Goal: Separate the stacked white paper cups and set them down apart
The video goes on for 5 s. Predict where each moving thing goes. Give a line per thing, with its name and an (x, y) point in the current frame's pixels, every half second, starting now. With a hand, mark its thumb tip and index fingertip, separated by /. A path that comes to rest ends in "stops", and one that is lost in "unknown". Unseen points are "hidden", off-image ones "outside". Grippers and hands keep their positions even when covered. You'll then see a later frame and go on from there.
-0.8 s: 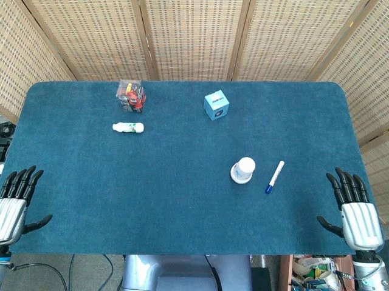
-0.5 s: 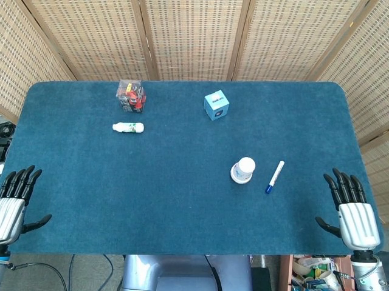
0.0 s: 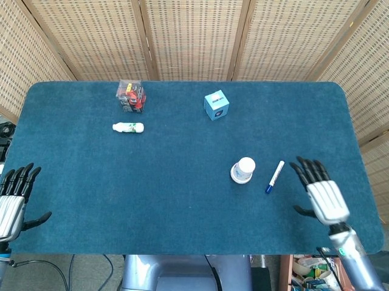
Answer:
white paper cup with blue print: (243, 170) (243, 170) (243, 170) (239, 169) (219, 162) (200, 156) (193, 152) (192, 153) (194, 154) (195, 154) (201, 150)
white paper cup with green print: (243, 172) (243, 172) (243, 172) (238, 171) (217, 164) (197, 157) (191, 153) (190, 154) (191, 155) (192, 154) (184, 152)
left robot hand: (51, 213)/(41, 168) (56, 208)/(49, 163) (55, 207)/(48, 162) (55, 204)/(47, 159) (78, 179)/(75, 139) (126, 161)/(129, 134) (159, 160)/(163, 143) (172, 160)/(176, 146) (176, 157)/(181, 144) (178, 154)/(182, 143) (170, 153)/(173, 142)
right robot hand: (294, 207)/(290, 163) (253, 184)/(243, 142) (247, 179)/(241, 152) (239, 174)/(237, 157) (224, 163)/(225, 148) (208, 154)/(210, 141) (201, 149)/(205, 137) (200, 150)/(203, 139) (201, 153)/(204, 141) (203, 154)/(206, 142) (208, 151)/(211, 139)

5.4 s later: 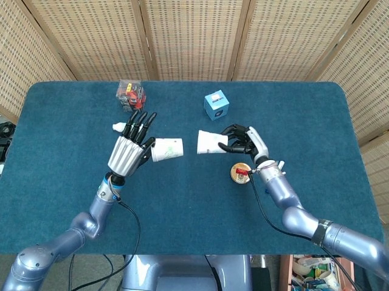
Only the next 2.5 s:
white paper cup with blue print: (212, 142) (230, 144) (252, 145) (256, 147) stops
white paper cup with green print: (167, 149) (138, 150) (119, 160) (114, 162) (112, 161) (117, 159)
left robot hand: (153, 150)/(154, 141) (126, 149)/(132, 139) (118, 156)/(123, 147) (104, 155)/(115, 135) (87, 151)/(106, 118) (53, 177)/(46, 133)
right robot hand: (219, 144)/(221, 133) (235, 146)/(239, 135) (254, 150)/(256, 137) (267, 156)/(267, 130) (278, 164)/(277, 122) (305, 201)/(309, 159)

